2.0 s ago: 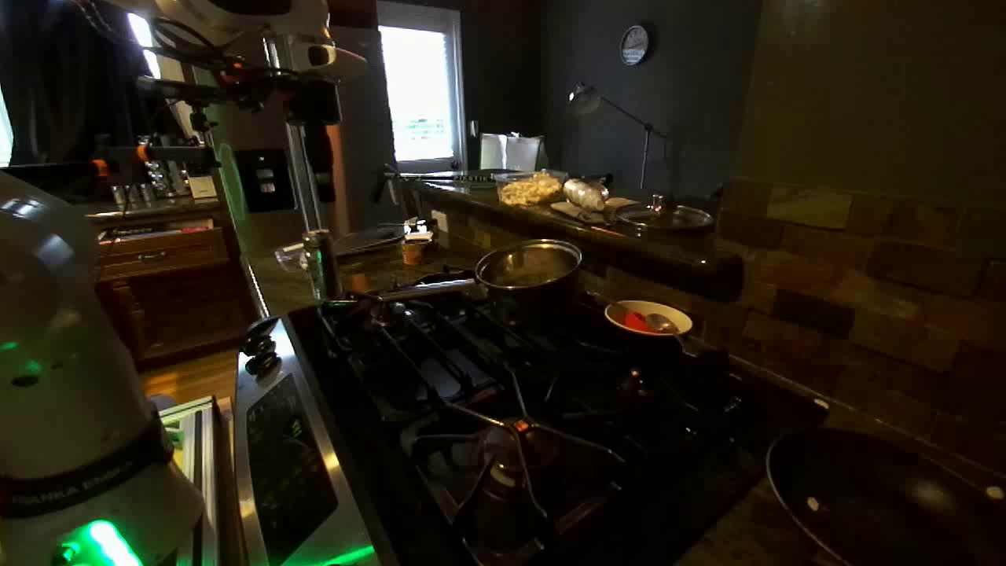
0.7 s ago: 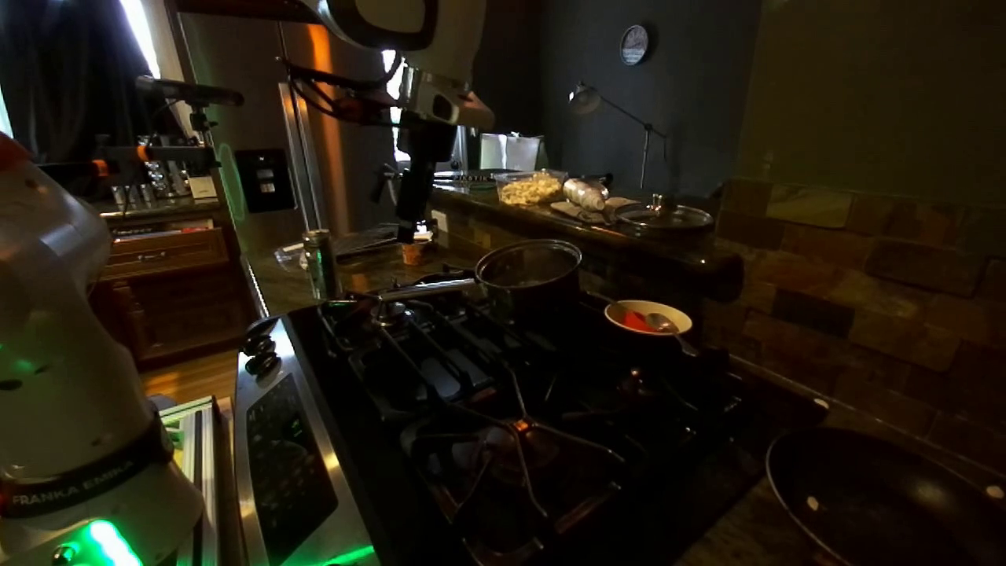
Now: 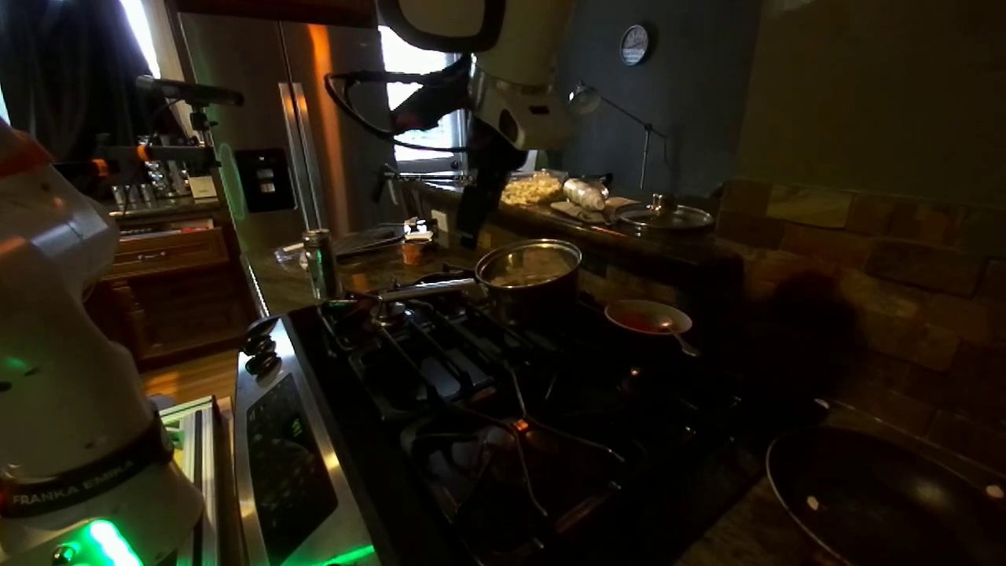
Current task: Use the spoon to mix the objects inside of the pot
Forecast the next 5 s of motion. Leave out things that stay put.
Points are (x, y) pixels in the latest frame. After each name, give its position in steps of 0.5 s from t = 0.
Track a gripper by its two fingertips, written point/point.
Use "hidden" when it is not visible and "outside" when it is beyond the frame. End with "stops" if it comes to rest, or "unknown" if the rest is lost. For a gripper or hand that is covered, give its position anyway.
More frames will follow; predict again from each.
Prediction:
gripper: (471, 249)/(490, 215) (544, 299)/(578, 253) (550, 299)/(584, 254) (554, 249)/(596, 201) (590, 221)/(641, 161) (643, 257)/(678, 189) (685, 332)/(714, 259) (704, 373)/(730, 296) (689, 378)/(720, 307) (689, 381)/(716, 323) (691, 376)/(707, 347)

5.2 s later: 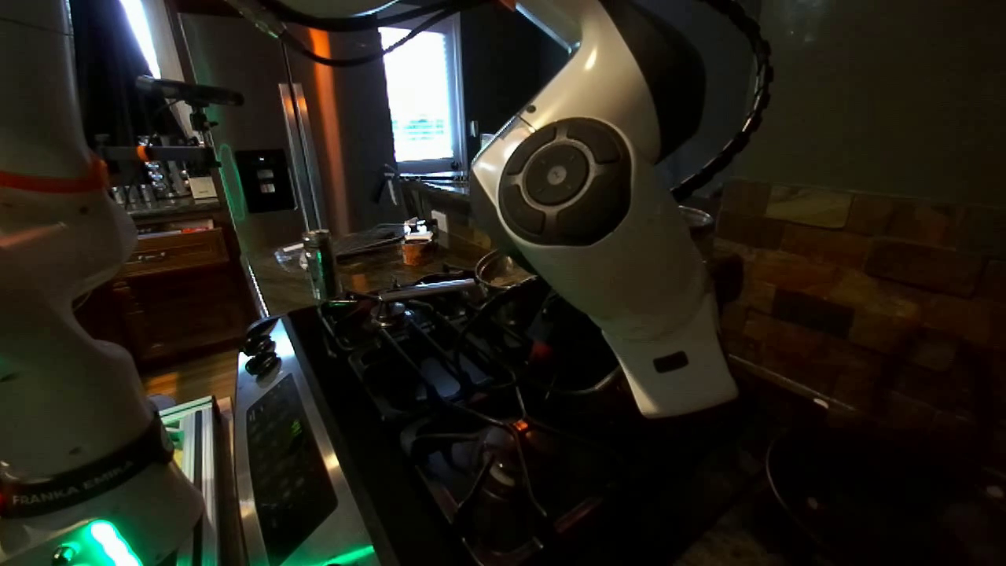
metal spoon: hidden hidden hidden hidden hidden hidden hidden (512, 188) (510, 192) (521, 219) (532, 249)
gripper: (693, 366)/(699, 354) (683, 352)/(685, 350) (693, 331)/(694, 329) (702, 291)/(703, 289) (650, 224)/(651, 221) (611, 158)/(611, 155) (595, 155)/(594, 153) (534, 136)/(532, 135) (505, 142)/(504, 141) (520, 158)/(518, 157) (546, 208)/(544, 208)

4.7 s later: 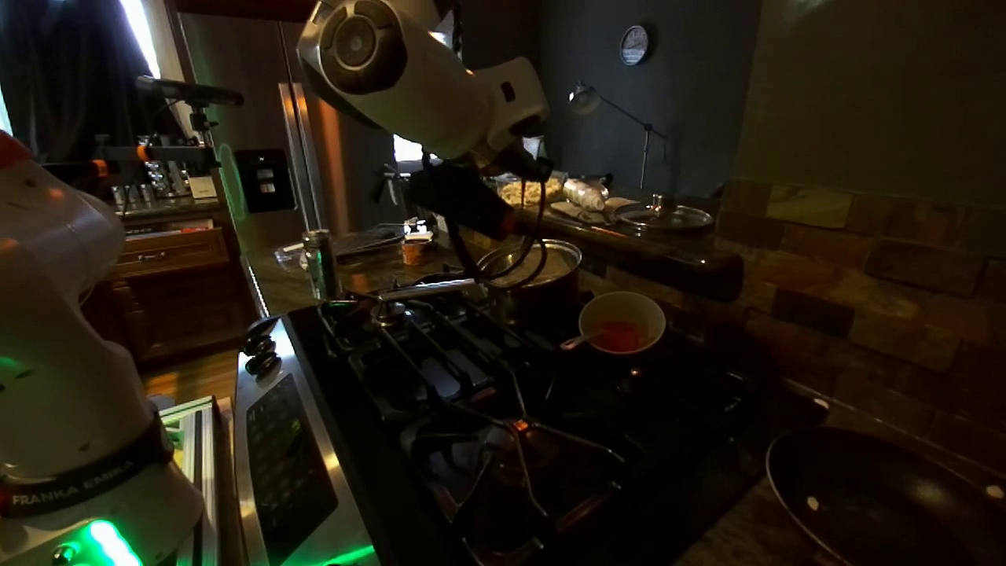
metal spoon: (525, 231) (536, 259) (525, 272) (510, 268) (504, 260) (526, 260) (541, 260) (528, 261) (501, 260) (490, 256) (504, 253)
steel saucepan: (525, 280) (525, 280) (525, 280) (522, 279) (510, 274) (526, 279) (538, 283) (532, 280) (503, 273) (490, 270) (490, 270)
gripper: (531, 177)/(529, 176) (544, 217)/(543, 217) (533, 236)/(532, 235) (505, 227)/(504, 226) (509, 206)/(507, 205) (546, 211)/(544, 211) (547, 236)/(545, 236) (507, 232)/(505, 231) (481, 218)/(479, 218) (488, 201)/(486, 200) (504, 193)/(503, 193)

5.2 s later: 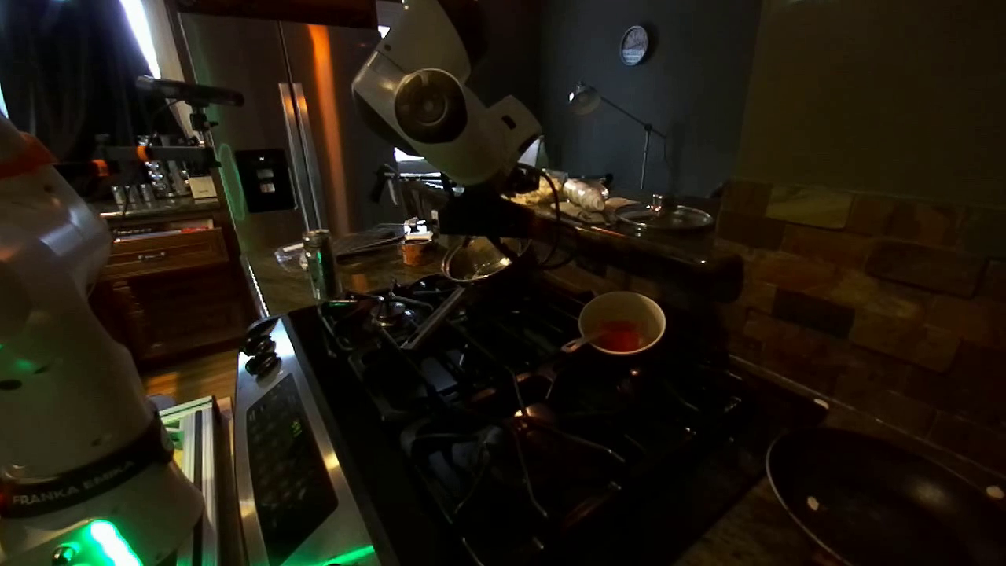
metal spoon: (512, 252) (524, 252) (528, 248) (516, 246) (504, 239) (516, 224) (553, 230) (599, 261) (632, 289) (630, 311) (622, 309)
steel saucepan: (490, 270) (513, 277) (525, 280) (517, 276) (498, 269) stops
gripper: (510, 194)/(509, 194) (520, 222)/(519, 222) (512, 236)/(511, 236) (488, 228)/(486, 228) (485, 204)/(483, 203) (524, 178)/(523, 177) (588, 174)/(587, 173) (668, 212)/(666, 211) (695, 238)/(694, 236) (691, 247)/(690, 245) (678, 245)/(678, 243)

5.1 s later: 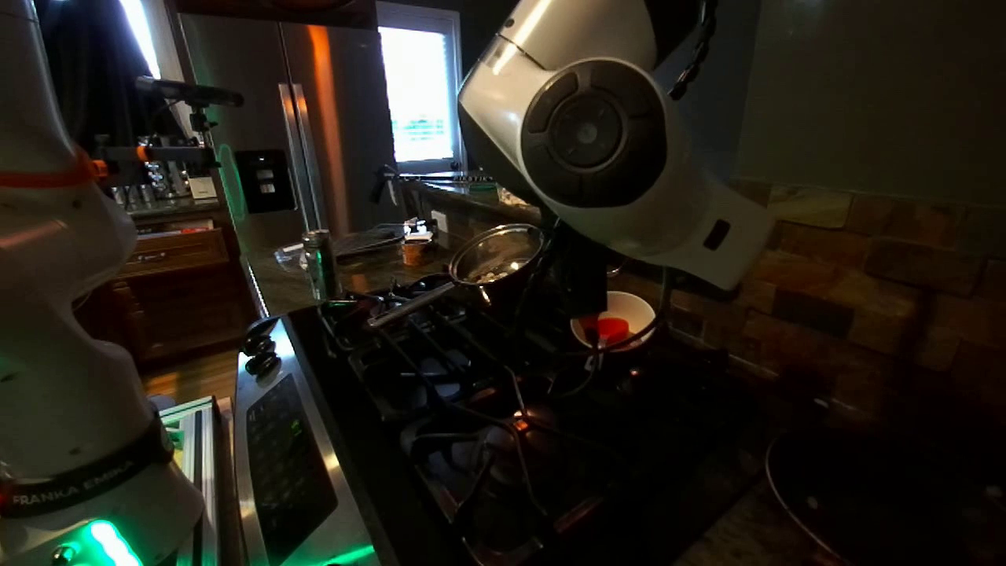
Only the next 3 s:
white bowl: (613, 324) (613, 324) (614, 323) (621, 319) (637, 317) (648, 324) (648, 324)
red spatula: (607, 338) (607, 338) (607, 337) (613, 327) (643, 309) (662, 324) (662, 324)
gripper: (673, 244)/(673, 242) (690, 250)/(690, 248) (706, 278)/(706, 276) (695, 286)/(694, 284) (679, 309)/(667, 291) (696, 327)/(663, 278) (683, 281)/(642, 230)

